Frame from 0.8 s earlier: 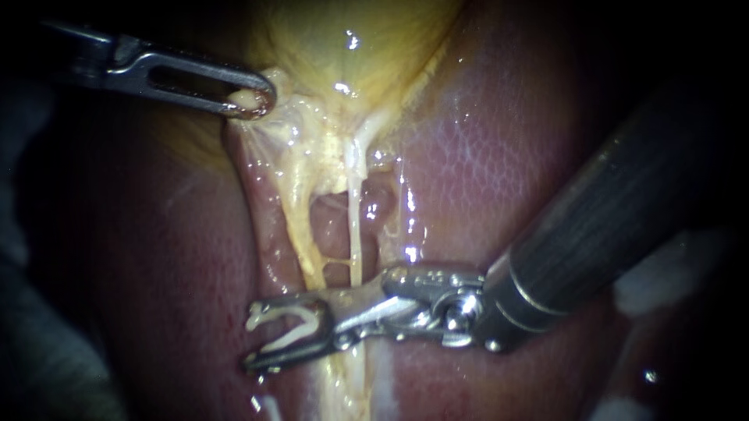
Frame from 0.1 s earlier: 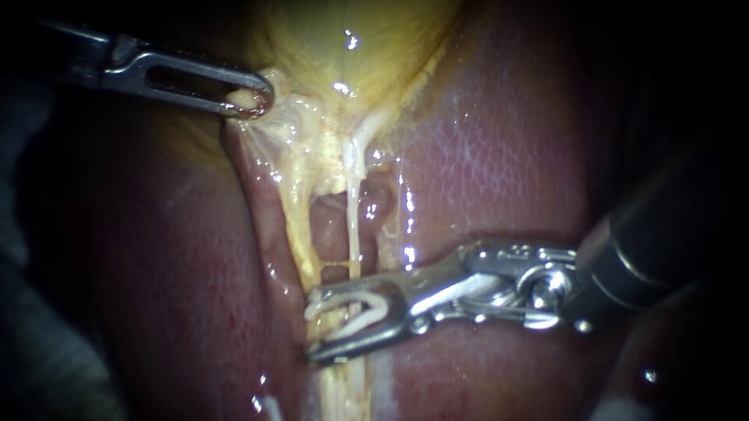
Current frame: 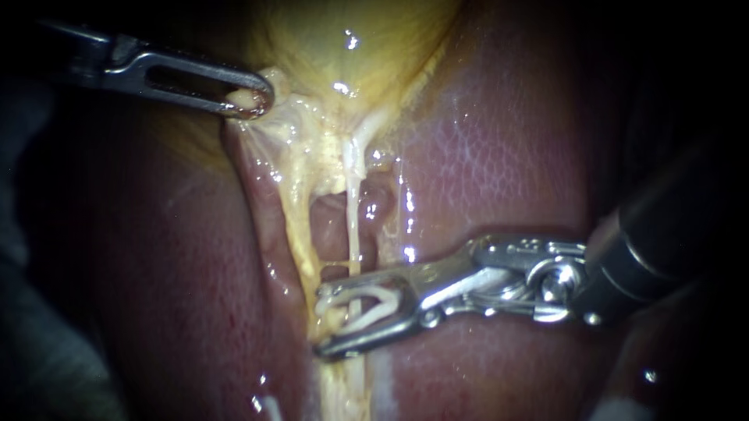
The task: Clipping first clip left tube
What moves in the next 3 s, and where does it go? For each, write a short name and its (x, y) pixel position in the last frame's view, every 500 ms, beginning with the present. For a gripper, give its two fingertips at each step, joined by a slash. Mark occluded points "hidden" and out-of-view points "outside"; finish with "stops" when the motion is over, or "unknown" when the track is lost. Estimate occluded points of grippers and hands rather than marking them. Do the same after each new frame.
white surgical clip: (356, 310) (362, 297) (348, 285) (321, 289) (307, 303) (302, 317) (297, 329)
right gripper: (320, 291)/(315, 352) (324, 278)/(323, 335) (311, 267)/(310, 322) (286, 272)/(283, 327) (272, 287)/(268, 339) (264, 304)/(260, 348) (259, 318)/(254, 355)

